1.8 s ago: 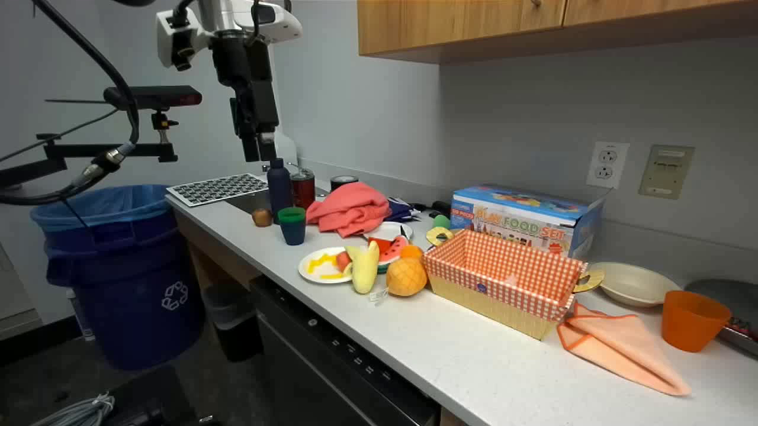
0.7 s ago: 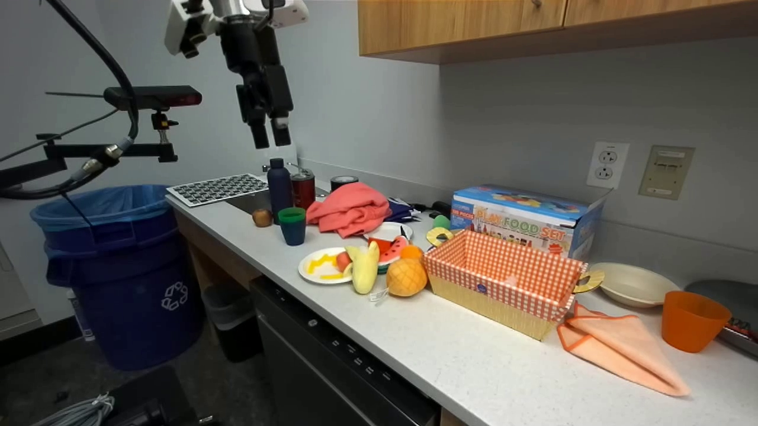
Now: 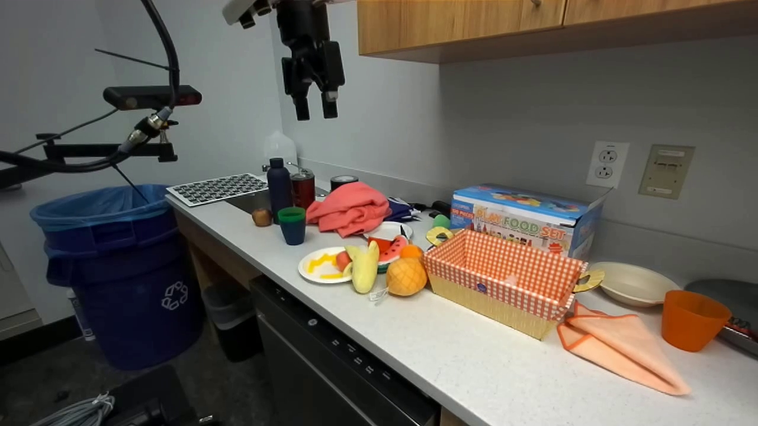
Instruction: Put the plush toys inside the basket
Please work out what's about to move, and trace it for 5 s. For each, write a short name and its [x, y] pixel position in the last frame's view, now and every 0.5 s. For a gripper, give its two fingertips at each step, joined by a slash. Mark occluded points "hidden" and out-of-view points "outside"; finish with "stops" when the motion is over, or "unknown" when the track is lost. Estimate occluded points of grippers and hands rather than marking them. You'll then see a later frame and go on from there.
yellow plush banana: [365, 267] [365, 267] [365, 267] [365, 267] [364, 268] [360, 268] [364, 251] [386, 230] [435, 213] [468, 204] [488, 266]
gripper: [332, 117]/[307, 120] [352, 168]/[326, 164] [357, 241]/[329, 229] [364, 242]/[334, 231] [375, 258]/[341, 250] [372, 277]/[343, 271] [366, 271]/[357, 269] [388, 234]/[383, 234] [442, 220]/[438, 219] [483, 216]/[473, 212] [477, 221]/[453, 212]

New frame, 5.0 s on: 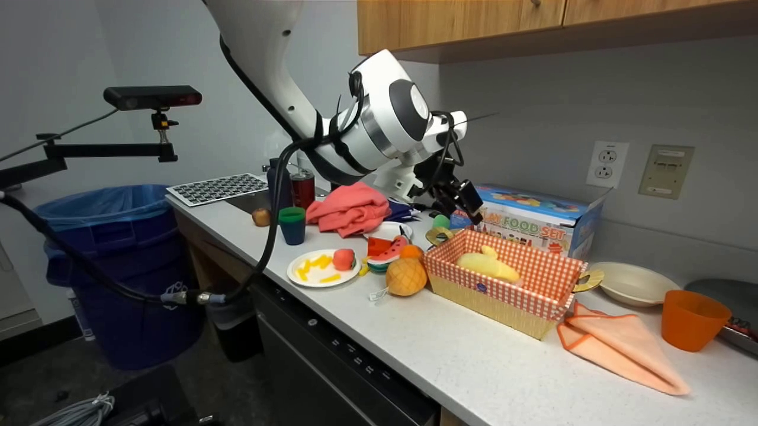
plush pineapple: [406, 276] [406, 276] [406, 276] [407, 276] [408, 276] [411, 271] [422, 247] [434, 224] [462, 212] [498, 223] [499, 247]
gripper: [477, 221]/[453, 212] [437, 232]/[410, 223] [416, 249]/[387, 239] [416, 254]/[387, 243] [415, 265]/[387, 254] [423, 281]/[399, 270] [414, 274]/[404, 271] [421, 233]/[415, 231] [465, 202]/[458, 201] [495, 228]/[489, 227] [500, 235]/[481, 230]

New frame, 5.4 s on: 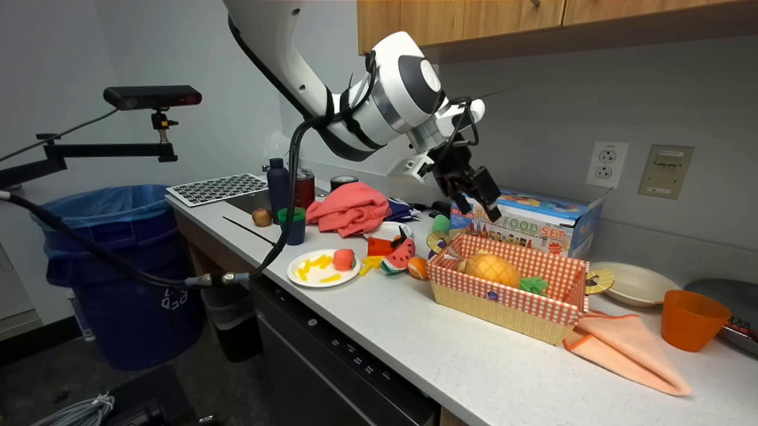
plush watermelon slice: [399, 258] [399, 258] [399, 258] [397, 258] [396, 257] [399, 253] [422, 237] [444, 220] [463, 218] [465, 241] [462, 247]
gripper: [495, 218]/[467, 212] [433, 204]/[404, 200] [409, 228]/[378, 222] [420, 253]/[389, 247] [415, 255]/[385, 251] [411, 261]/[397, 260] [416, 244]/[412, 244] [437, 207]/[433, 207] [478, 222]/[474, 222] [486, 241]/[470, 238] [479, 208]/[450, 205]

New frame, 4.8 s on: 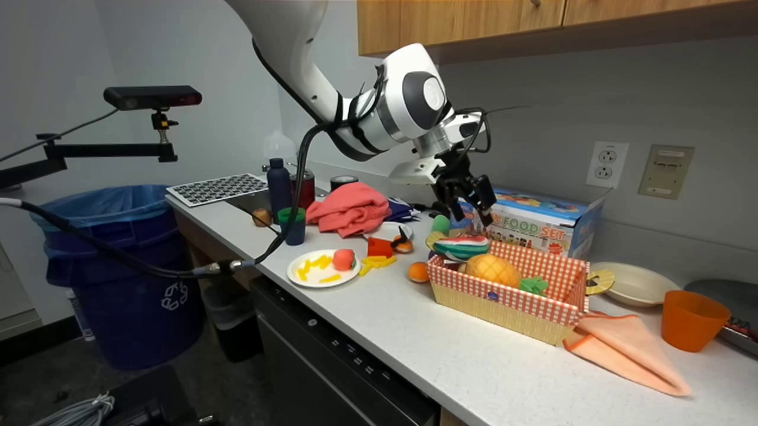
red plush strawberry: [343, 259] [343, 259] [343, 259] [343, 259] [343, 259] [343, 259] [351, 251] [369, 230] [416, 228] [469, 230] [508, 242]
gripper: [488, 223]/[462, 219] [440, 207]/[412, 204] [382, 238]/[353, 232] [368, 257]/[337, 251] [361, 263]/[329, 258] [357, 262]/[329, 258] [350, 263]/[340, 261] [366, 239]/[361, 238] [427, 199]/[421, 199] [488, 214]/[482, 213] [508, 243]/[490, 236]

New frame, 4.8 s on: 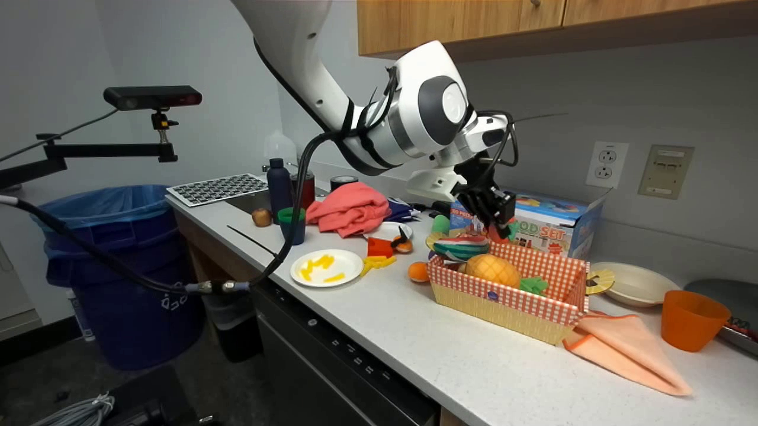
yellow plush banana: [488, 273] [488, 273] [488, 273] [488, 273] [490, 274] [499, 276] stops
plush pineapple: [499, 275] [499, 275] [499, 275] [499, 275] [501, 275] [511, 277] stops
plush watermelon slice: [462, 247] [462, 247] [462, 247] [462, 247] [464, 247] [473, 249] [480, 250] stops
red plush strawberry: [501, 231] [517, 258] [520, 261] [523, 264] [526, 264] [536, 268] [544, 269] stops
plush orange half: [419, 272] [419, 272] [419, 272] [419, 272] [420, 272] [420, 272] [419, 272] [419, 272] [418, 268] [412, 239] [457, 208]
basket with checkered lining: [512, 288] [512, 288] [512, 288] [512, 288] [514, 288] [523, 291] [531, 293] stops
peach cloth with orange trim: [624, 350] [624, 350] [624, 350] [624, 350] [627, 351] [640, 356] [651, 360] stops
gripper: [505, 235]/[494, 232] [508, 238]/[481, 229] [469, 214]/[441, 207] [411, 220]/[384, 211] [416, 244]/[389, 233] [431, 256]/[404, 245] [434, 268]/[407, 257] [431, 281]/[406, 270] [425, 280]/[415, 275] [415, 247]/[409, 245] [461, 215]/[454, 213]

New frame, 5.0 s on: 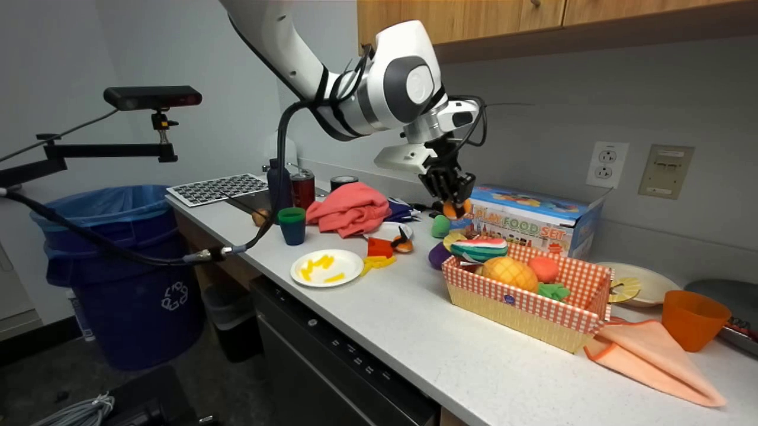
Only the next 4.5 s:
plush orange half: [457, 208] [502, 220] [507, 245] [520, 253] stops
gripper: [461, 215]/[454, 213] [508, 229]/[500, 227] [517, 247]/[497, 238] [512, 238]/[484, 226] [462, 215]/[434, 208] [436, 211]/[407, 205] [438, 219]/[409, 213] [442, 227]/[413, 221] [455, 233]/[426, 227] [463, 248]/[435, 241]

